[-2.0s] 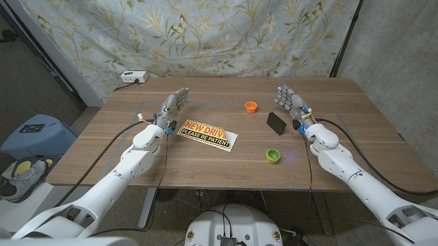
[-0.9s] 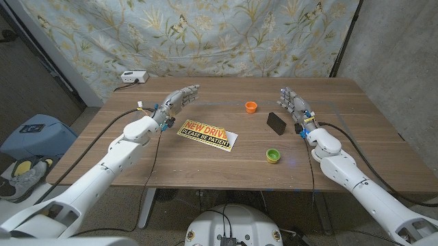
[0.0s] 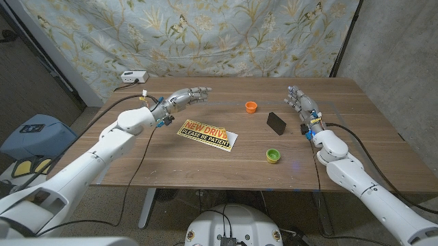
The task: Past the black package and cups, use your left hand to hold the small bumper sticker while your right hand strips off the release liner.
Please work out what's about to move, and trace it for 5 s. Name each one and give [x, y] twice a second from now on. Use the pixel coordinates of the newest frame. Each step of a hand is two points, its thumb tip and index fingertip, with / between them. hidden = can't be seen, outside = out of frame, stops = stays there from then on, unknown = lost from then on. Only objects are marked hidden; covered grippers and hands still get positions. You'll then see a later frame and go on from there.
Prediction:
left hand: [204, 100]/[211, 89] [208, 102]/[218, 92] [210, 107]/[221, 97] [212, 113]/[225, 103] [212, 114]/[226, 105] [213, 115]/[227, 107] [212, 117]/[228, 109] [211, 119]/[227, 111] [213, 120]/[230, 113] [216, 122]/[233, 116] [219, 125]/[235, 120]
right hand: [289, 96]/[289, 87] [293, 95]/[294, 86] [296, 95]/[296, 86] [298, 96]/[298, 87] [301, 97]/[301, 88] [303, 98]/[303, 90] [305, 98]/[306, 90] [309, 100]/[309, 90] [312, 101]/[313, 92] [314, 102]/[316, 93] [318, 104]/[321, 95]

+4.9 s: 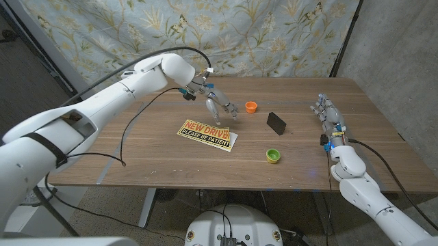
left hand: [219, 124]/[235, 119] [218, 126]/[235, 122] [220, 127]/[235, 126] [221, 127]/[233, 129] [220, 127]/[232, 130] [220, 128]/[232, 130] stops
right hand: [318, 104]/[320, 95] [320, 105]/[324, 96] [323, 106]/[327, 97] [324, 108]/[328, 99] [325, 110]/[329, 100] [326, 112]/[330, 103] [327, 115]/[331, 105] [328, 117]/[333, 107] [328, 119]/[333, 110] stops

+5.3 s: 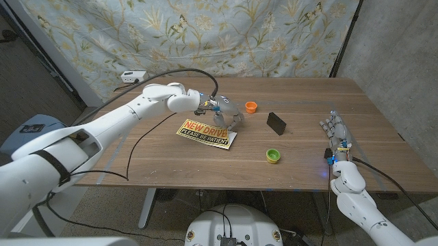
yellow bumper sticker with white liner: [207, 134] [214, 131] [218, 130] [225, 127] [233, 124] [240, 121] [244, 120] [248, 118] [253, 116] stops
left hand: [226, 127]/[229, 129] [231, 122]/[234, 122] [233, 120]/[236, 120] [238, 115]/[242, 115] [243, 111]/[247, 110] [249, 107]/[253, 106] [252, 105]/[257, 104] [255, 104]/[259, 103] [257, 101]/[262, 99] [259, 99]/[263, 97] [260, 98]/[264, 96]
right hand: [327, 121]/[333, 112] [326, 121]/[332, 112] [331, 113]/[335, 103] [331, 107]/[334, 97] [331, 102]/[334, 91] [332, 98]/[334, 88] [332, 97]/[333, 87] [332, 97]/[333, 86] [331, 97]/[332, 86] [329, 98]/[329, 87] [326, 99]/[325, 89]

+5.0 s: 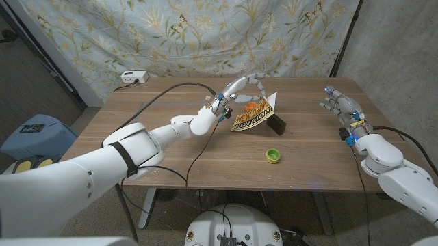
left hand: [260, 98]/[264, 96] [260, 98]/[264, 96] [261, 98]/[265, 96] [263, 98]/[267, 96] [265, 98]/[269, 96] [265, 97]/[270, 96] [267, 97]/[271, 96] [268, 97]/[272, 96] [269, 96]/[273, 95] stops
right hand: [326, 99]/[326, 89] [323, 100]/[320, 89] [319, 100]/[316, 91] [314, 101]/[312, 91] [311, 101]/[308, 92] [305, 95]/[303, 88] [303, 96]/[300, 89] [297, 97]/[295, 90] [292, 98]/[289, 91] [288, 98]/[284, 92] [285, 98]/[281, 91]

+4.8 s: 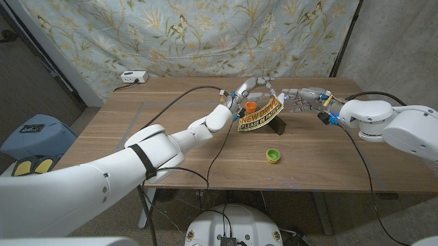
right hand: [285, 98]/[282, 92] [283, 98]/[279, 91] [282, 98]/[278, 92] [282, 98]/[278, 94] [283, 99]/[279, 96] [284, 99]/[281, 97] [285, 100]/[284, 99] [286, 100]/[287, 99] stops

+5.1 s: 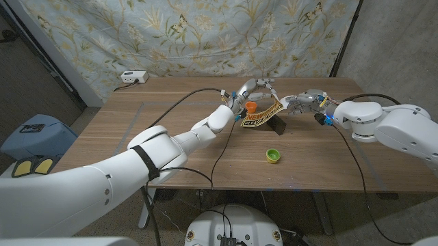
yellow bumper sticker with white liner: [265, 113] [266, 113] [267, 112] [269, 111] [271, 111] [272, 111] [272, 111] [272, 111] [273, 111] stops
left hand: [272, 96]/[276, 96] [272, 96]/[276, 96] [271, 95]/[276, 96] [269, 95]/[274, 95] [268, 95]/[271, 94] [265, 96]/[268, 94] [260, 97]/[263, 95] [255, 98]/[259, 96] [254, 98]/[256, 96] stops
right hand: [287, 100]/[289, 99] [289, 99]/[291, 98] [291, 98]/[293, 98] [294, 97]/[296, 98] [297, 96]/[299, 98] [298, 96]/[300, 98] [299, 97]/[301, 98] [300, 98]/[302, 98] [301, 98]/[304, 98] [305, 97]/[307, 98] [308, 95]/[310, 97]

